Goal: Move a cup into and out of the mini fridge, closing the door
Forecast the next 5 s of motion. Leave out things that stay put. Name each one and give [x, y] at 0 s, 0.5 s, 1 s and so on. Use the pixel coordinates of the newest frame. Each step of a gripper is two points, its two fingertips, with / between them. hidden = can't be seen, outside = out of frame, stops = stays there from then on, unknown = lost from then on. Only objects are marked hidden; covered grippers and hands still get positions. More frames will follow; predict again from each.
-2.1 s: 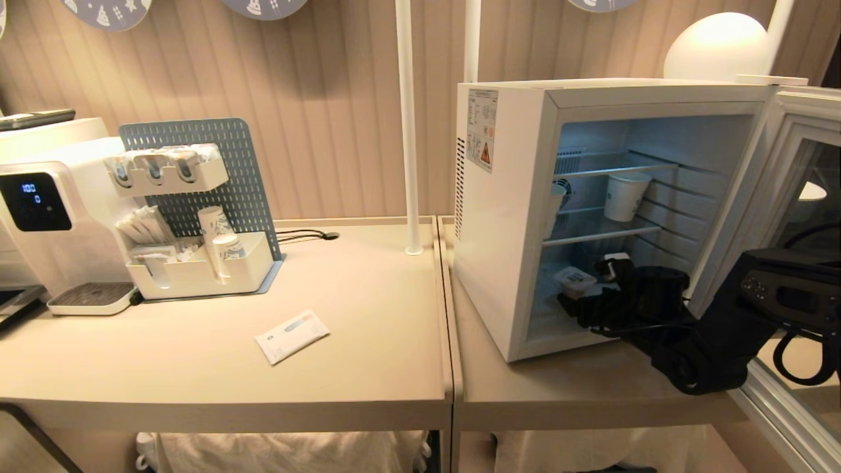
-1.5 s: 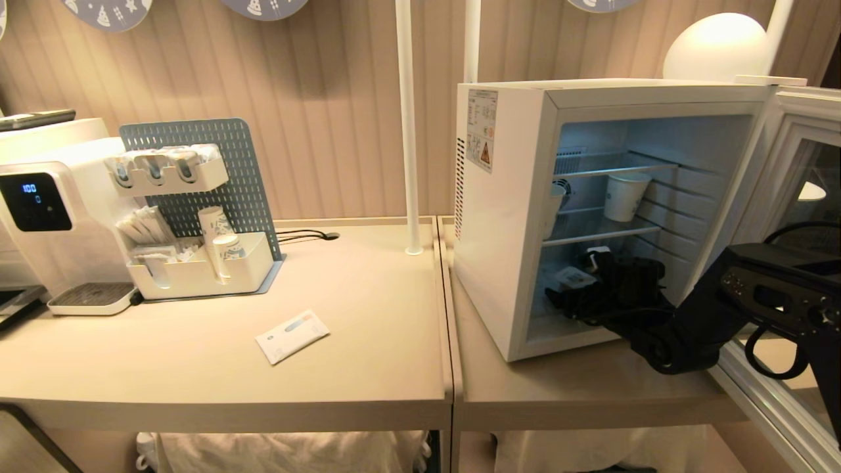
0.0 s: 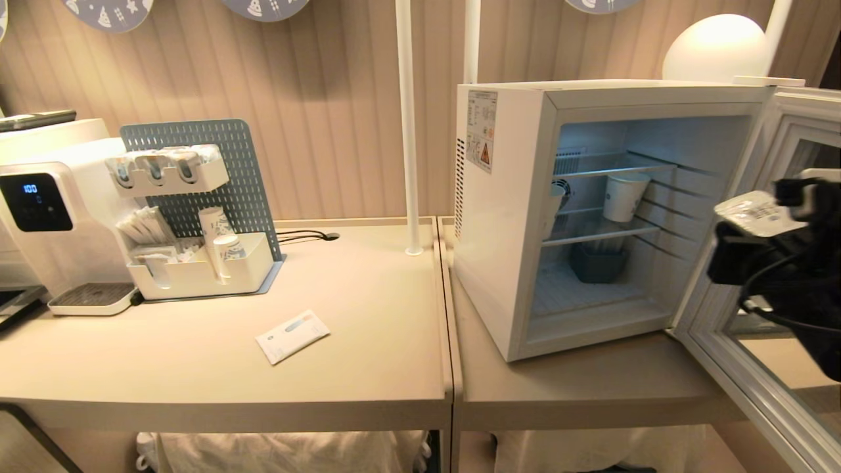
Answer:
mini fridge glass door: [792, 273] [792, 273] [792, 273] [792, 273] [792, 273] [798, 277] [808, 284] [822, 299] [833, 321] hidden hidden
robot's right gripper: [710, 228]/[742, 228] outside outside outside stops

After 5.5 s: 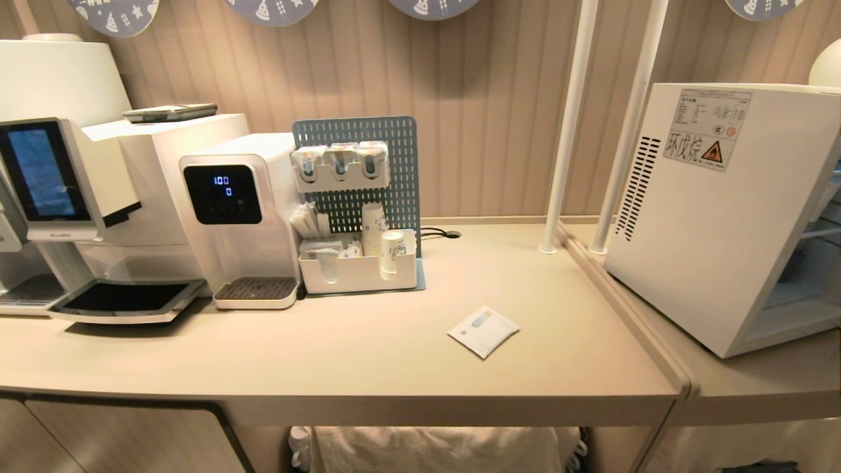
small white yogurt cup: hidden hidden [629, 321] [600, 316] [581, 315] stops
robot's right gripper: outside [689, 338]/[709, 332] [600, 323]/[616, 320] [568, 307]/[583, 305] [561, 316]/[576, 313] [563, 317]/[578, 315] [561, 319]/[582, 315] [554, 321]/[591, 314] [567, 330]/[613, 322] [602, 350]/[650, 341] [693, 332]/[695, 332]

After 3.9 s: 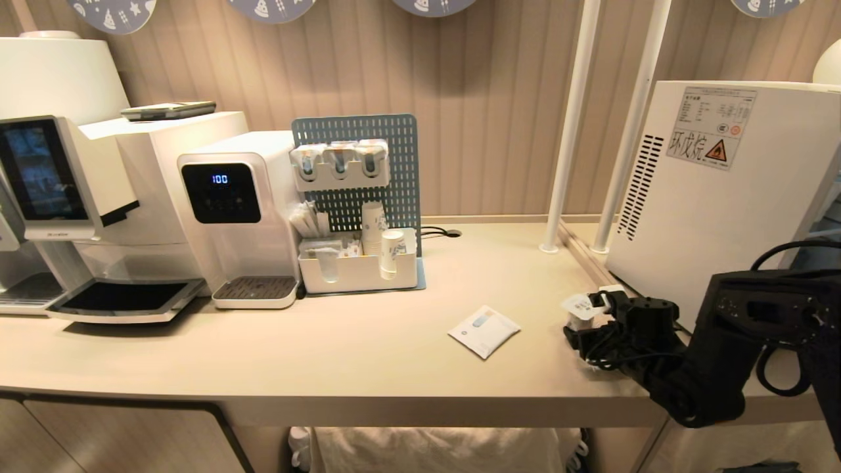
small white yogurt cup: [580, 317] [580, 317] [580, 317] [580, 317] [580, 317] [580, 317] [580, 317] [579, 315] [574, 308] [567, 305] [522, 305]
robot's right gripper: [562, 329]/[605, 321] [586, 339]/[641, 329] [664, 342]/[678, 340] outside outside outside outside stops

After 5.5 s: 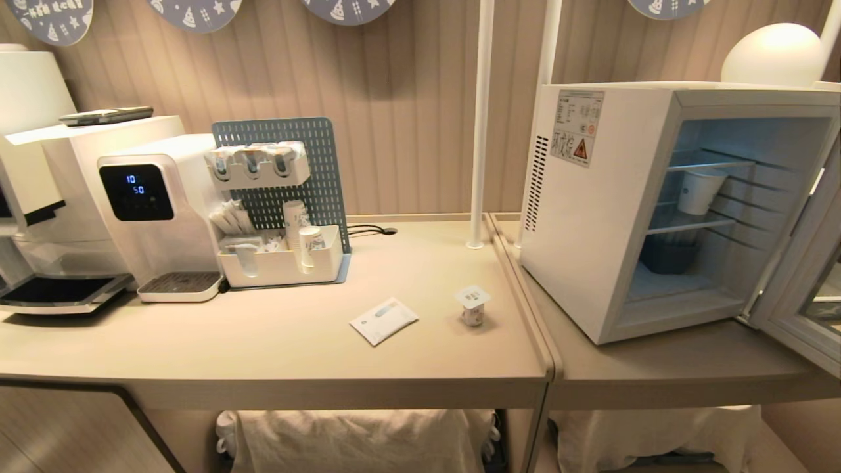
small white yogurt cup: [472, 306] [425, 307] [378, 309] [333, 311] [288, 312] [250, 313] [240, 312] [230, 311] stops
mini fridge glass door: [817, 284] [800, 273] [776, 271] [743, 272] [703, 273] [665, 273] [650, 273] [636, 273] [633, 272] [534, 280] [434, 256]
robot's right gripper: outside outside outside outside outside outside outside [752, 278]/[753, 278] [644, 267]/[643, 267] [564, 280]/[564, 280] [462, 213]/[463, 213]

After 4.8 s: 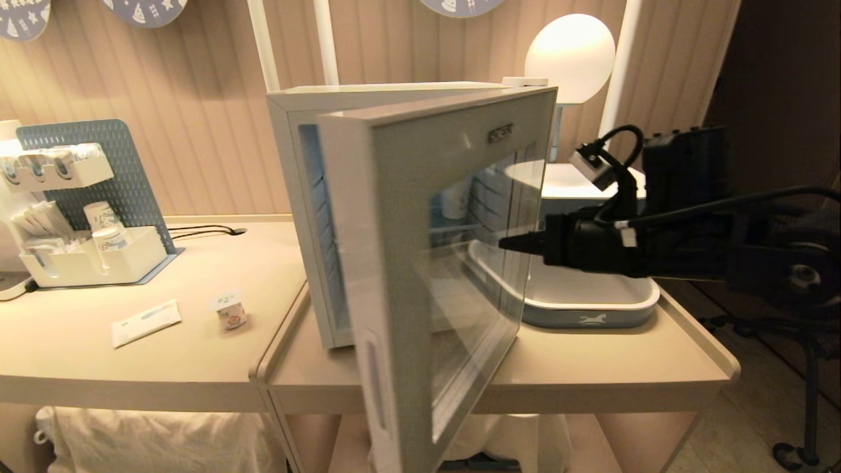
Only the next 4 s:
mini fridge glass door: [449, 276] [413, 230] stops
robot's right gripper: [496, 247]/[497, 247] [421, 195]/[422, 196] [441, 210]/[443, 210] [732, 153]/[735, 153] outside outside outside stops

